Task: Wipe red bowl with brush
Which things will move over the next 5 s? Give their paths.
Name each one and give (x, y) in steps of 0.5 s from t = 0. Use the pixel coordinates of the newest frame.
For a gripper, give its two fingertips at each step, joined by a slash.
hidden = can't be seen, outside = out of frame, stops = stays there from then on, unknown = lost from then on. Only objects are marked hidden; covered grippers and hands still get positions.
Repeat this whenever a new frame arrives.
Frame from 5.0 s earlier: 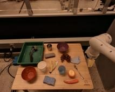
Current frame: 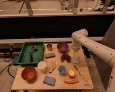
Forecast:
robot's right gripper: (75, 58)/(70, 49) (75, 59)/(70, 50) (73, 59)/(67, 49) (66, 56)/(59, 48) (60, 54)/(51, 47) (54, 54)/(44, 48) (48, 53)/(38, 48) (44, 52)/(33, 47) (42, 51)/(32, 46) (42, 51)/(32, 47) (42, 52)/(32, 48)

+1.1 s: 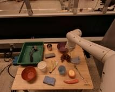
robot's right gripper: (72, 58)/(66, 49) (65, 56)/(58, 48) (59, 54)/(50, 47) (52, 54)/(43, 48) (47, 53)/(37, 48) (43, 52)/(33, 47) (42, 51)/(32, 46) (42, 51)/(32, 47) (42, 52)/(32, 48) (42, 52)/(32, 49) (42, 52)/(32, 49)

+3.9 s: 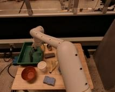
robot's right gripper: (42, 52)/(32, 48) (42, 52)/(32, 49) (42, 52)/(32, 49) (42, 52)/(32, 50) (38, 50)/(28, 47) (34, 50)/(23, 49) (35, 51)/(24, 50) (35, 52)/(24, 51) (33, 53)/(25, 52) (33, 53)/(29, 53) (30, 54)/(30, 54)

